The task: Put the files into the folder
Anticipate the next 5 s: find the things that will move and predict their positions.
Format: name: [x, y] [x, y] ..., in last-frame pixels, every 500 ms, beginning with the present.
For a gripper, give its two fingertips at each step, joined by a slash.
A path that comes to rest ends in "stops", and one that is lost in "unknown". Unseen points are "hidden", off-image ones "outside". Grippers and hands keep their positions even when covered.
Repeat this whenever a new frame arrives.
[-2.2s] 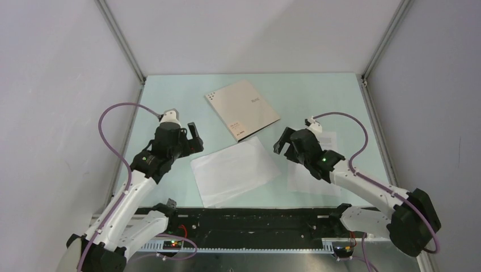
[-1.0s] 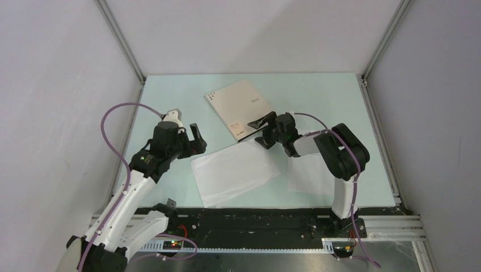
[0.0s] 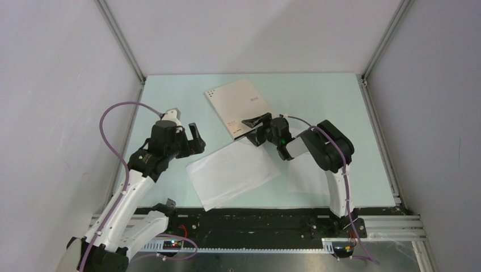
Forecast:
beige folder with black interior: [241, 109] [241, 109] [239, 107] [243, 102] [257, 110] [267, 119] [265, 131] [262, 138] [255, 143] [248, 148] [247, 151]
robot's left gripper: [182, 147]/[203, 143] [182, 148]/[203, 143] [182, 148]/[203, 143] [182, 144]/[201, 136] [191, 134]/[209, 124] [202, 124]/[218, 112] [206, 117]/[218, 101] [185, 135]/[200, 121] [180, 139]/[196, 126] [182, 151]/[198, 138] [180, 152]/[197, 140]
robot's right gripper: [243, 121]/[246, 133] [243, 119]/[245, 131] [241, 117]/[243, 126] [245, 117]/[245, 117] [258, 101]/[258, 101] [257, 130]/[257, 130] [252, 152]/[252, 152] [233, 181]/[248, 167] [228, 184]/[243, 168] [245, 148]/[256, 143] [247, 145]/[251, 143]

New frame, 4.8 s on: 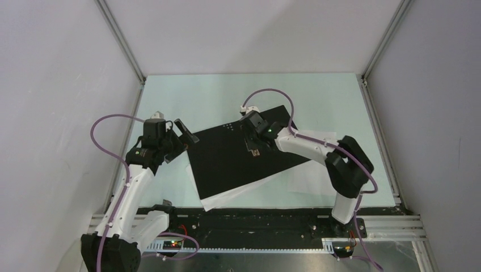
beige folder with black interior: [247, 150] [247, 151] [247, 151] [247, 151] [248, 152] [251, 153] [251, 153] [251, 153] [252, 153] [252, 159] [255, 166]
robot's left gripper: [180, 151]/[196, 139] [181, 152]/[197, 140] [181, 153]/[198, 141] [181, 153]/[198, 141] [182, 153]/[199, 141] [186, 154]/[202, 143] [187, 155]/[203, 144] [187, 155]/[203, 144] [187, 155]/[203, 144] [196, 156]/[212, 146] [212, 164]/[228, 155]
robot's right gripper: [249, 145]/[254, 143] [247, 146]/[251, 144] [249, 148]/[252, 147] [251, 146]/[251, 146] [254, 149]/[254, 149] [258, 159]/[258, 159] [254, 156]/[258, 155] [255, 155]/[259, 154] [256, 156]/[257, 156] [257, 163]/[258, 163] [259, 170]/[261, 170]

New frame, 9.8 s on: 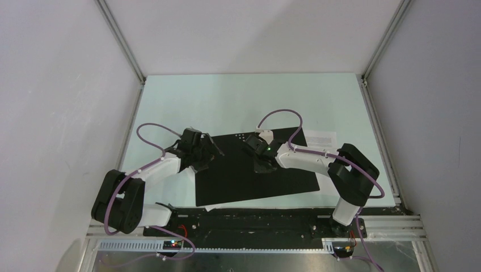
beige folder with black interior: [255, 165] [255, 165] [255, 165] [255, 165] [255, 162] [254, 147] [252, 132] [251, 123] stops
robot's left gripper: [207, 166]/[222, 154] [210, 164]/[226, 154] [212, 159]/[229, 152] [209, 160]/[228, 153] [209, 161]/[227, 154] [209, 160]/[227, 154] [208, 157]/[227, 151] [204, 153]/[222, 147] [193, 150]/[211, 141] [194, 159]/[212, 150] [199, 160]/[217, 152]
robot's right gripper: [262, 169]/[262, 169] [259, 162]/[264, 162] [261, 156]/[268, 155] [260, 154]/[265, 153] [259, 155]/[261, 154] [257, 144]/[258, 144] [254, 119]/[255, 119] [256, 113]/[260, 113] [259, 122]/[275, 127] [258, 179]/[275, 183] [260, 176]/[276, 184]

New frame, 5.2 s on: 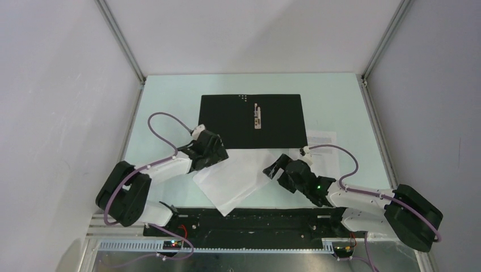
stack of white papers: [238, 174] [244, 176] [246, 176] [254, 174] [260, 176] stops
robot's left gripper: [208, 164]/[226, 156] [208, 169]/[228, 165] [215, 171]/[235, 172] [226, 177]/[241, 177] [231, 181]/[244, 180] [232, 183]/[245, 181] [232, 183]/[245, 181] [233, 183]/[246, 181] [233, 183]/[246, 181] [233, 183]/[246, 181] [228, 178]/[245, 175]
robot's right gripper: [265, 170]/[279, 180] [264, 177]/[278, 187] [262, 172]/[275, 183] [262, 169]/[274, 180] [269, 180]/[281, 192] [269, 190]/[282, 203] [275, 201]/[291, 213] [265, 200]/[277, 212] [268, 195]/[275, 203] [270, 185]/[277, 194] [273, 183]/[273, 183]

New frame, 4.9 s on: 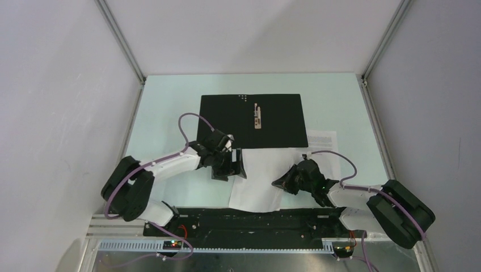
stack of white papers: [262, 176] [252, 168] [267, 174] [268, 158] [260, 135] [256, 123] [253, 136] [252, 146] [250, 153] [250, 157] [250, 161]
robot's left gripper: [228, 179]/[245, 176] [225, 178]/[242, 172] [234, 173]/[246, 165] [239, 157]/[247, 149] [241, 135]/[240, 124] [238, 123]/[235, 117] [238, 129]/[238, 129] [241, 140]/[241, 140] [239, 145]/[241, 145] [236, 150]/[239, 152] [238, 152]/[238, 152]
robot's right gripper: [273, 183]/[273, 183] [267, 178]/[267, 178] [269, 175]/[269, 175] [269, 148]/[269, 148] [265, 127]/[265, 127] [274, 129]/[274, 129] [268, 145]/[271, 145] [263, 146]/[268, 145] [264, 147]/[265, 147] [264, 155]/[267, 153] [267, 157]/[267, 157]

